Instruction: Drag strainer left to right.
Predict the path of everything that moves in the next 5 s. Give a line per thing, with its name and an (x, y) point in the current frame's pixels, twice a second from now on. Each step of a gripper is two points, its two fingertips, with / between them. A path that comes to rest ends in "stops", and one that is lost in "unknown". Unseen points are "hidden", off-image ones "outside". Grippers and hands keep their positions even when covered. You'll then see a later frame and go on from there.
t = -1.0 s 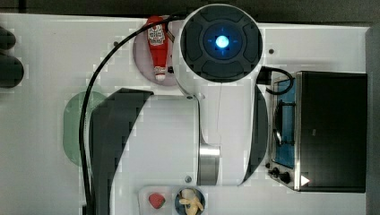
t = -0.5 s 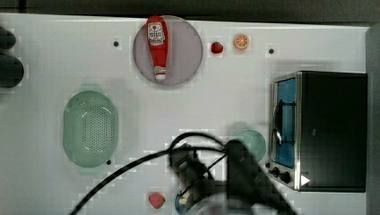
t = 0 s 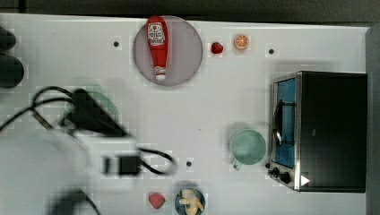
green oval strainer: (91, 129) (91, 129) (91, 129) (91, 129) (92, 129) (93, 130) (109, 129) (138, 124) (170, 126) (188, 125) (199, 128)
gripper: (129, 157)/(98, 125) (73, 167)/(57, 140) (68, 165)/(63, 137) (88, 153)/(87, 128) (108, 144)/(109, 120) (111, 148)/(112, 124) (128, 143)/(131, 119) (156, 138)/(159, 114) (188, 140)/(190, 116) (203, 139)/(206, 115) (214, 142)/(215, 119)

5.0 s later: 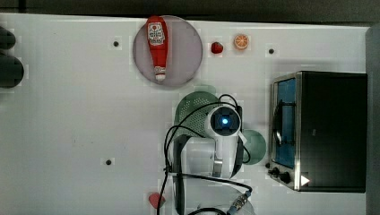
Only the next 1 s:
gripper: (215, 143)/(215, 119) (212, 140)/(203, 116) (223, 138)/(206, 109)

